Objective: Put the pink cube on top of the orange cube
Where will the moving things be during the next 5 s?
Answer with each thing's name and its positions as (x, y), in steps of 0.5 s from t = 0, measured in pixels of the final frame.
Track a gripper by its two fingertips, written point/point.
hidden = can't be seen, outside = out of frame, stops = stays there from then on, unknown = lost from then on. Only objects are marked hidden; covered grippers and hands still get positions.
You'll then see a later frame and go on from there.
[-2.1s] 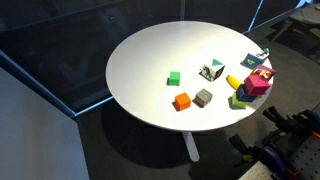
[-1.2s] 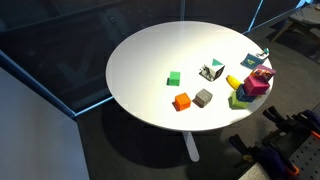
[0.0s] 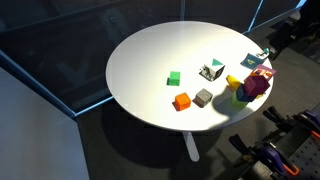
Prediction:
pink cube: (257, 85) (257, 85) (257, 85) (257, 85) (256, 85) (256, 83) (262, 70) (266, 55) (255, 57) (239, 63) (235, 64)
gripper: (297, 53)/(272, 60) (283, 68)/(257, 71) (272, 74)/(248, 77) (268, 78)/(244, 80) (267, 82)/(245, 84) (262, 83)/(248, 85) (270, 69)/(256, 72) (275, 51)/(261, 56) (263, 53)/(251, 59) (244, 59)/(234, 65) (240, 60)/(230, 65)

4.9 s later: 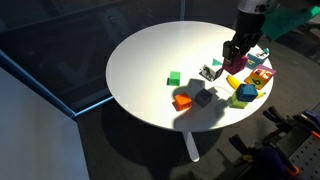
pink cube: (235, 64) (235, 64) (225, 69) (215, 78) (209, 87) (200, 88) (191, 88) (187, 92) (185, 93) stops
gripper: (240, 60)/(230, 65) (240, 60)/(230, 65) (230, 64)/(220, 70) (219, 73)/(210, 80) (214, 83)/(204, 89) (205, 87)/(194, 92) (196, 85)/(185, 90) (192, 89)/(182, 95) (190, 90)/(181, 96) stops

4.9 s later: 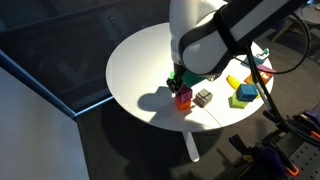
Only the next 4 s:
gripper: (188, 90)/(179, 95) (192, 87)/(176, 95) (191, 85)/(173, 94) (194, 74)/(174, 84) (214, 59)/(193, 68) (243, 53)/(222, 63) (265, 48)/(243, 60) (278, 39)/(255, 50) (302, 35)/(277, 47)

